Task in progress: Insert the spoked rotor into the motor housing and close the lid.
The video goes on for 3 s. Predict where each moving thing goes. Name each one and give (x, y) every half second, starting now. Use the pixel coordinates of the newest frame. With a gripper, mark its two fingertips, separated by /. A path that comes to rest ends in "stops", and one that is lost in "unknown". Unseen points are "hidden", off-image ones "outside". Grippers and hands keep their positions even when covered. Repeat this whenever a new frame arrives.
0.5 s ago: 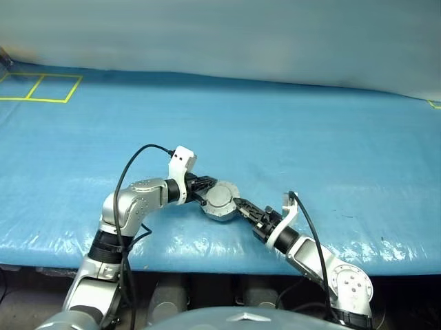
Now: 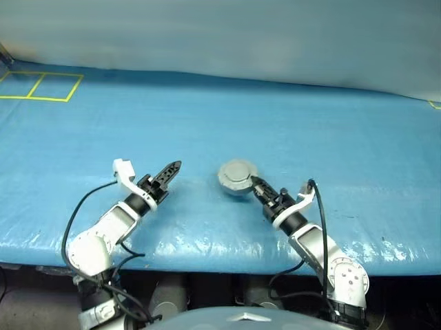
gray round motor housing: (238, 177) (219, 168) (209, 164) (211, 164) (207, 162) (204, 167) (202, 172)
left gripper: (181, 162)/(178, 166) (191, 161)/(192, 174) (198, 161)/(201, 181) (198, 162)/(202, 182) (196, 165)/(202, 182) (199, 163)/(203, 180) (203, 163)/(204, 180)
right gripper: (251, 177)/(249, 188) (233, 167)/(233, 179) (223, 163)/(224, 175) (225, 163)/(225, 175) (221, 161)/(222, 173) (218, 166)/(220, 176) (218, 173)/(219, 179)

